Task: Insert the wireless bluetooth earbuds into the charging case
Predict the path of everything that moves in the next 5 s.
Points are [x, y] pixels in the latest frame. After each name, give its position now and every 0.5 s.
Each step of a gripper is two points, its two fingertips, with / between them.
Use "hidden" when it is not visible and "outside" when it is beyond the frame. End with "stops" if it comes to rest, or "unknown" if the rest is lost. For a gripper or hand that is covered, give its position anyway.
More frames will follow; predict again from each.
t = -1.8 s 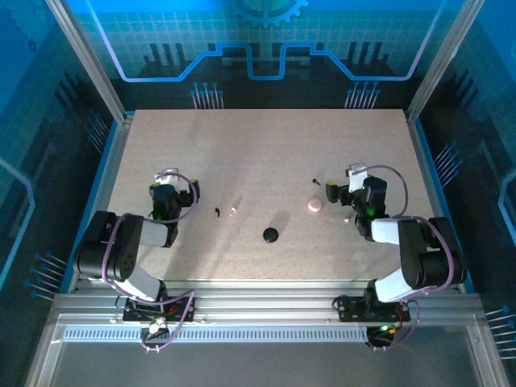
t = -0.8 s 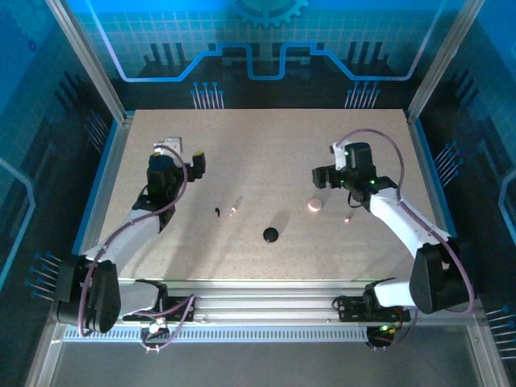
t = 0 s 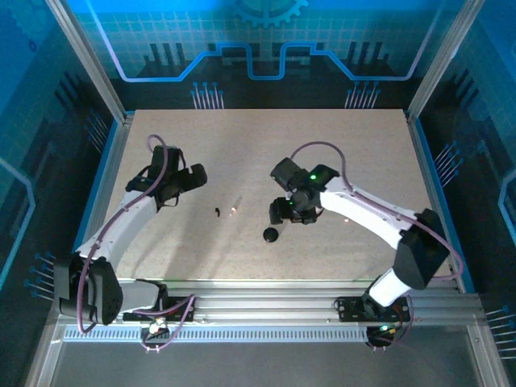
black charging case: [271, 235] [271, 235] [271, 235] [271, 235] [271, 234] [272, 234] [273, 227] [273, 217] hidden [261, 177] [248, 180]
robot's left gripper: [173, 183]/[199, 174] [172, 186]/[198, 176] [173, 185]/[199, 175] [175, 184]/[200, 174] [175, 184]/[200, 174] [176, 185]/[201, 174] [178, 185]/[202, 174] [200, 172]/[220, 173] [233, 174]/[245, 190] [248, 179]/[257, 196] [246, 171]/[255, 183]
robot's right gripper: [278, 221]/[299, 220] [263, 232]/[283, 232] [262, 236]/[281, 236] [262, 236]/[280, 236] [264, 237]/[279, 236] [265, 236]/[280, 235] [266, 235]/[280, 234] [269, 196]/[282, 198] [273, 177]/[283, 181] [257, 173]/[264, 178] [245, 177]/[252, 182]

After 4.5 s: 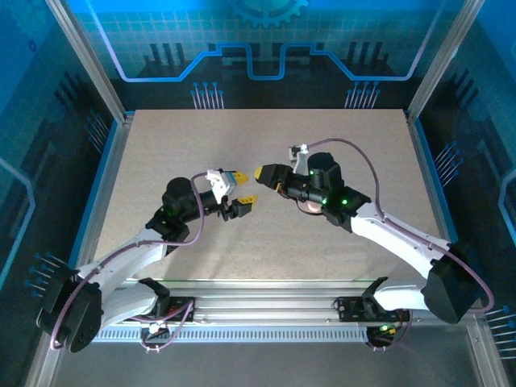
black charging case: [261, 177] [248, 180] hidden [259, 183] [263, 186] [263, 188] [265, 191] [262, 195] [257, 197] stops
robot's left gripper: [248, 179]/[257, 196] [246, 171]/[255, 183] [251, 178]/[254, 183] [258, 183]/[260, 188] [263, 186]/[264, 191] [263, 187]/[264, 193] [260, 184]/[264, 205] [255, 192]/[259, 213] [256, 191]/[259, 207] [257, 195]/[259, 202] [257, 195]/[258, 201]
robot's right gripper: [257, 173]/[264, 178] [245, 177]/[252, 182] [244, 173]/[256, 179] [276, 181]/[285, 168] [273, 193]/[274, 175] [269, 193]/[267, 182] [270, 190]/[269, 186] [267, 195]/[266, 190] [261, 198]/[260, 193] [261, 197]/[260, 193] [263, 205]/[261, 186]

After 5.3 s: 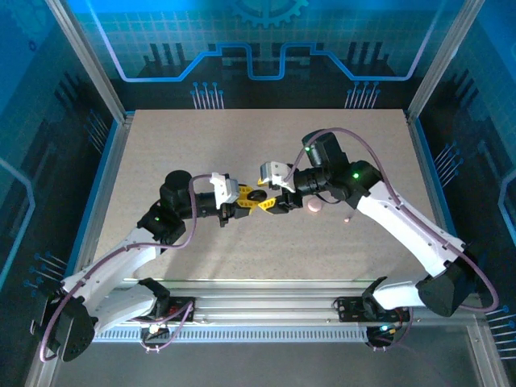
black charging case: [256, 196] [256, 195] [256, 194] [251, 189] [223, 175] [186, 172] [163, 178] [162, 178] [162, 178] [162, 178] [169, 178]
robot's left gripper: [257, 196]/[258, 201] [257, 196]/[258, 201] [256, 195]/[258, 200] [257, 195]/[258, 200] [225, 176]/[228, 180] [185, 176]/[190, 177] [164, 183]/[169, 183] stops
robot's right gripper: [261, 205]/[259, 187] [260, 199]/[259, 184] [259, 186]/[260, 171] [259, 181]/[261, 163] [257, 160]/[267, 148] [235, 183]/[246, 179] [213, 205]/[223, 202] [214, 211]/[223, 208] stops

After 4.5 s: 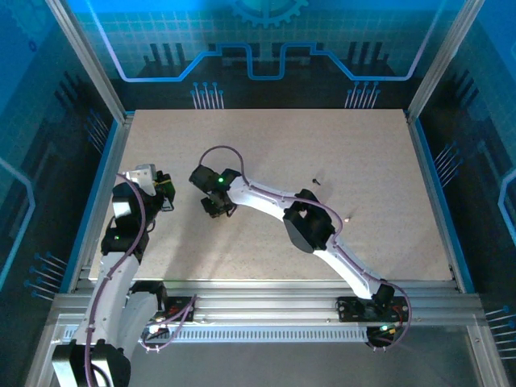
black charging case: [162, 178] [169, 178] [176, 179] [191, 178] [228, 175] [248, 171] [251, 168] stops
robot's left gripper: [164, 183]/[169, 182] [164, 183]/[169, 182] [168, 183]/[172, 182] [194, 182]/[198, 182] [231, 177]/[234, 179] [252, 174]/[254, 177] [255, 172]/[257, 175] stops
robot's right gripper: [215, 212]/[221, 209] [217, 211]/[221, 209] [222, 207]/[226, 204] [233, 184]/[238, 182] [248, 159]/[254, 156] [253, 157]/[257, 154] [251, 157]/[255, 154] [249, 159]/[254, 156] [249, 160]/[253, 156] [248, 163]/[254, 158] [246, 165]/[254, 158]

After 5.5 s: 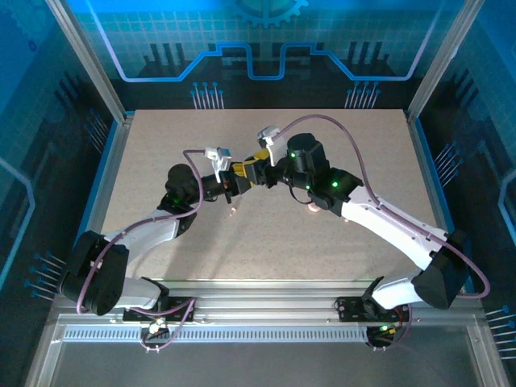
black charging case: [249, 164] [249, 164] [250, 166] [251, 168] [254, 171] [258, 174] [263, 178] [265, 182] [267, 185] [269, 189] [268, 189]
black earbud: hidden hidden hidden hidden hidden hidden [267, 181] [268, 184] [270, 188] [272, 191] [271, 192]
robot's left gripper: [256, 170]/[257, 173] [255, 169]/[257, 173] [255, 170]/[257, 174] [255, 172]/[257, 176] [258, 177]/[260, 181] [262, 180]/[264, 183] [264, 182]/[266, 185] [265, 187]/[267, 190] [268, 191]/[270, 195] stops
robot's right gripper: [246, 164]/[256, 157] [244, 163]/[256, 155] [249, 155]/[261, 148] [253, 155]/[265, 148] [261, 166]/[272, 162] [275, 173]/[286, 170] [280, 175]/[291, 174] [286, 178]/[297, 179] [289, 181]/[301, 182] [288, 185]/[299, 186] [279, 190]/[291, 192]

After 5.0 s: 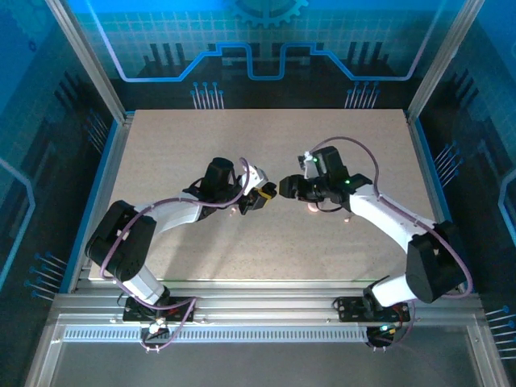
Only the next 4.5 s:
robot's right gripper: [280, 190]/[291, 192] [270, 182]/[277, 181] [267, 185]/[272, 183] [265, 188]/[270, 186] [265, 189]/[271, 187] [267, 187]/[271, 186] [269, 189]/[275, 187] [269, 188]/[275, 187] [272, 187]/[276, 187] [277, 190]/[280, 190]

